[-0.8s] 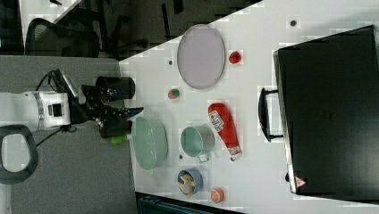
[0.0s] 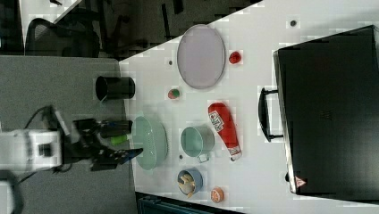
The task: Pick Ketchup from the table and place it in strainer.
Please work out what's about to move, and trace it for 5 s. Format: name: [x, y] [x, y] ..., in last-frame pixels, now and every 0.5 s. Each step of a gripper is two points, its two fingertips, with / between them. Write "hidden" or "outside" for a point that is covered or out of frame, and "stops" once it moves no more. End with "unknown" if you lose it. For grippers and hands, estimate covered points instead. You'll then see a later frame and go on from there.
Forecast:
red ketchup bottle: [224, 128] [224, 128] [224, 128] [224, 128] [222, 126] [220, 123] [192, 122] [153, 122] [144, 130] [135, 138] [137, 142]
black robot gripper: [121, 125]/[143, 150] [155, 123]/[171, 139] [188, 120]/[199, 127] [206, 115]/[214, 118] [214, 118]/[222, 121] [221, 122]/[230, 125] [196, 123]/[205, 126] [157, 122]/[168, 124] [147, 131]/[157, 133] [138, 139]/[147, 142] [127, 143]/[136, 146]

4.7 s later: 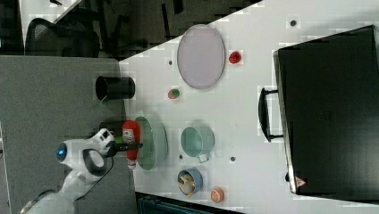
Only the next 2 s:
red ketchup bottle: [131, 142] [141, 142] [150, 142] stops
black robot gripper: [134, 143]/[143, 145] [121, 143]/[130, 147] [110, 142]/[120, 147] [117, 127]/[130, 141] [125, 113]/[140, 134]

